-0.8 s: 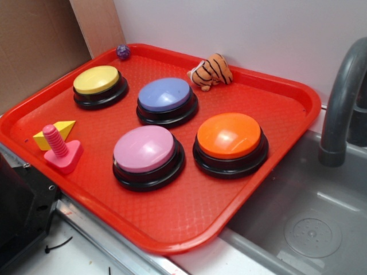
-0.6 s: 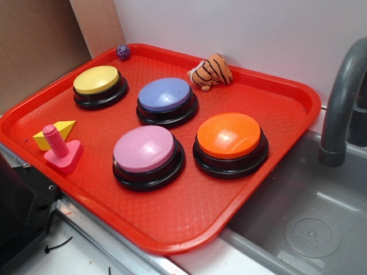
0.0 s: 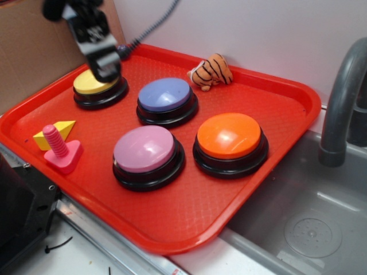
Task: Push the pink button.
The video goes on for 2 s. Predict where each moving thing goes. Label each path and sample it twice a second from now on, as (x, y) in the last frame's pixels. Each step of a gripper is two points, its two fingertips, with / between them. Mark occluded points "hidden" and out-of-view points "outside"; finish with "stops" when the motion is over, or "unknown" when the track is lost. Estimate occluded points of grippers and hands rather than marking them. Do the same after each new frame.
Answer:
robot's right gripper: (97, 45)/(114, 71) (151, 116)/(154, 152) (169, 133)/(170, 170) (153, 117)/(152, 154) (141, 95)/(141, 130)

